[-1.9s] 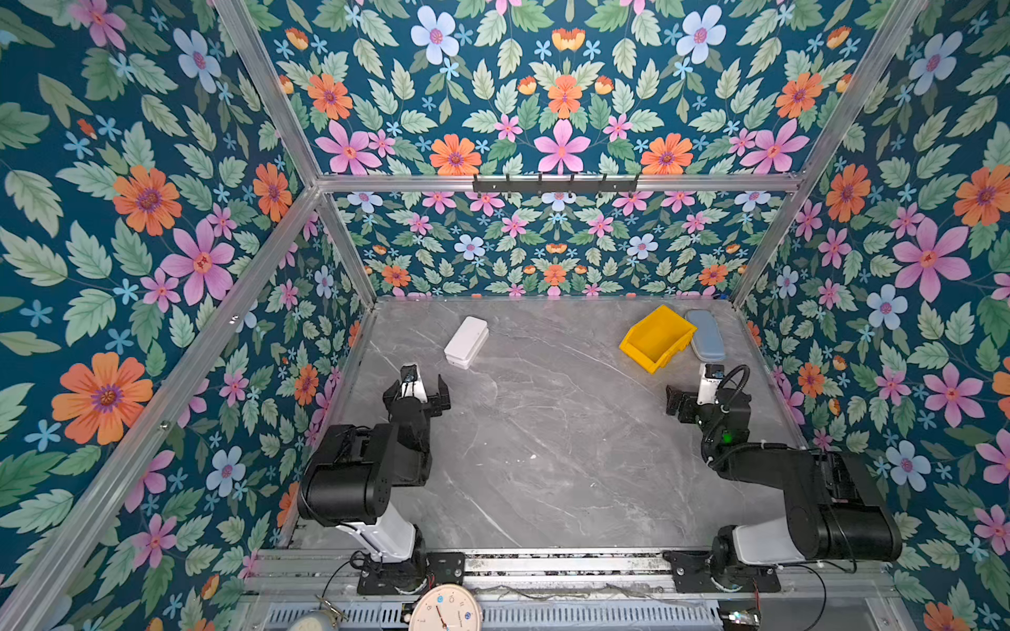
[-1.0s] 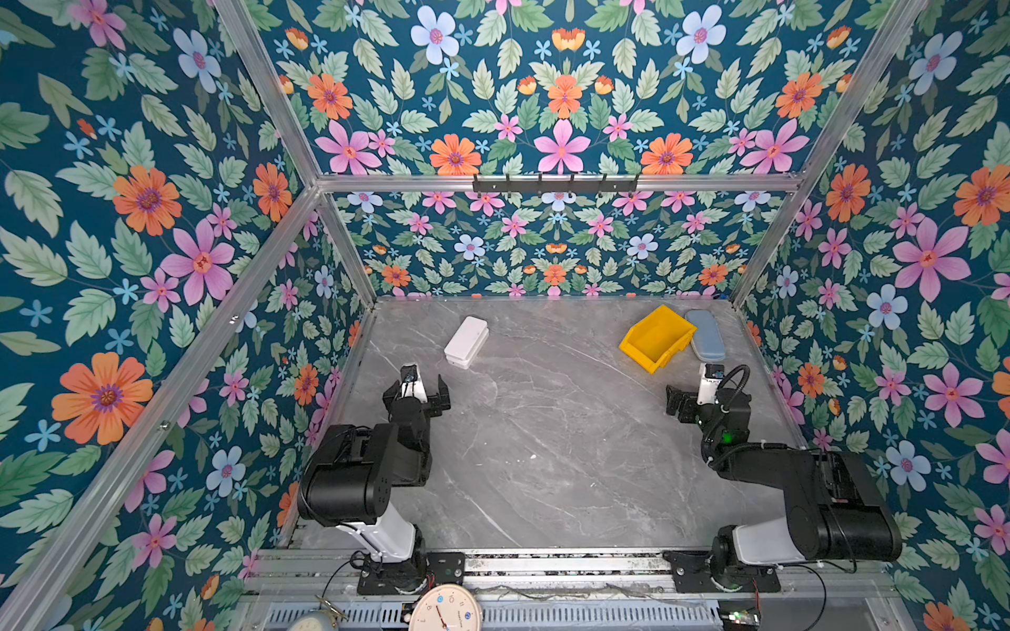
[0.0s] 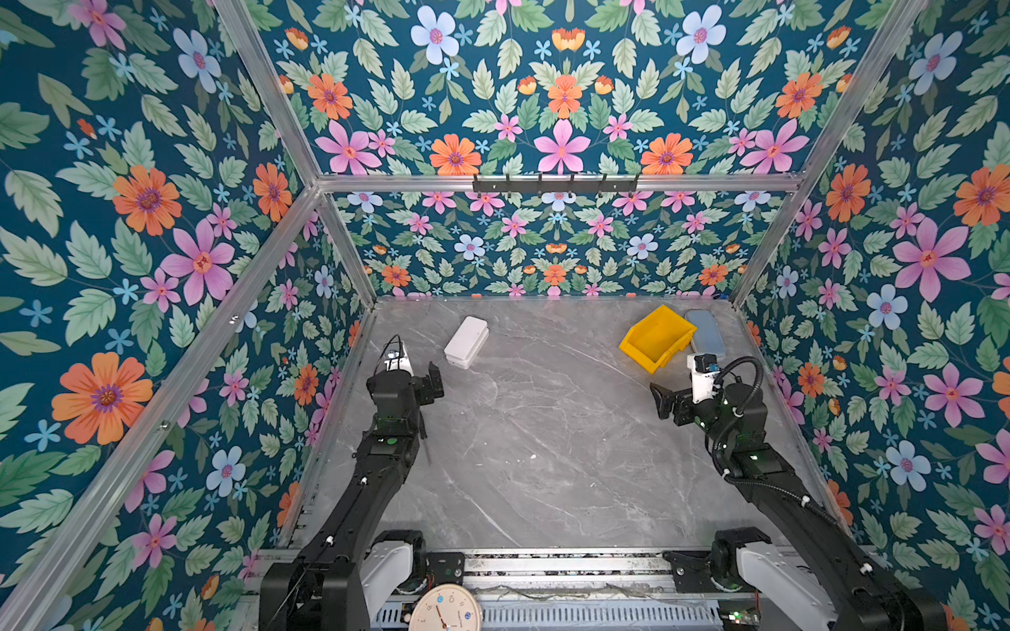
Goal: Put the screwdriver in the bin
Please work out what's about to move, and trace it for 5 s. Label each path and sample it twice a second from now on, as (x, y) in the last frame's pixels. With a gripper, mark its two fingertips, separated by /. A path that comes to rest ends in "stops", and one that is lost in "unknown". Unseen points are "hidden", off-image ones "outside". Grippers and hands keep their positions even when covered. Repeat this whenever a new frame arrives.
black-handled screwdriver: (425, 437) (425, 437) (425, 437) (425, 437) (422, 437) (420, 438) (424, 413) (447, 385) (488, 375) (508, 368) (511, 366)
left gripper: (383, 368)/(431, 363) (402, 386)/(447, 383) (399, 404)/(437, 399) (403, 414)/(432, 410) (409, 419)/(423, 417) (412, 420)/(423, 418) (412, 393)/(423, 390) (429, 369)/(439, 366) (471, 359)/(479, 354) (491, 350)/(498, 344) (494, 347)/(500, 341)
right gripper: (650, 383)/(690, 380) (608, 409)/(646, 402) (545, 429)/(581, 420) (525, 438)/(561, 426) (521, 441)/(557, 428) (520, 440)/(556, 426) (518, 422)/(552, 411) (519, 390)/(549, 382) (514, 381)/(542, 373) (514, 381)/(535, 372) (514, 383)/(526, 375)

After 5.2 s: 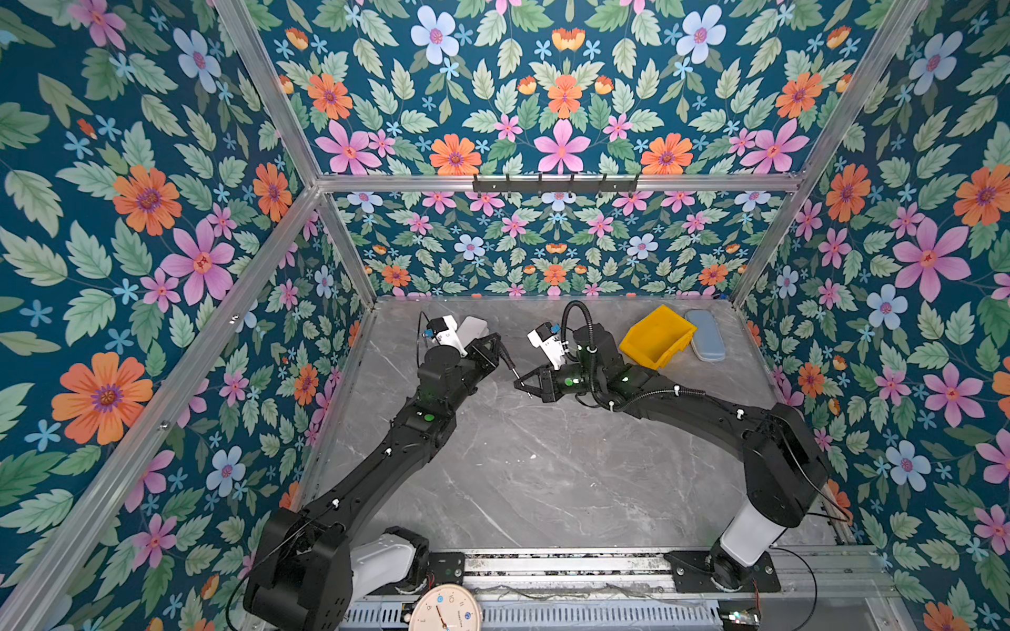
black-handled screwdriver: (511, 366) (548, 349) (585, 333) hidden hidden hidden hidden hidden hidden (661, 344) (661, 344)
left gripper: (494, 347)/(500, 341) (498, 347)/(522, 342) (518, 352)/(554, 354) (566, 375)/(600, 382) (574, 383)/(608, 391) (573, 383)/(606, 392) (572, 383)/(606, 393) (565, 383)/(598, 392) (520, 377)/(557, 383) (445, 376)/(488, 379) (400, 380)/(446, 379)
right gripper: (514, 383)/(522, 377) (547, 368)/(555, 363) (592, 348)/(599, 345) (639, 336)/(645, 333) (639, 334)/(645, 331) (639, 337)/(647, 334) (638, 336)/(656, 332) (638, 326)/(666, 325) (646, 337)/(679, 337) (667, 369)/(704, 372) (677, 385)/(716, 390)

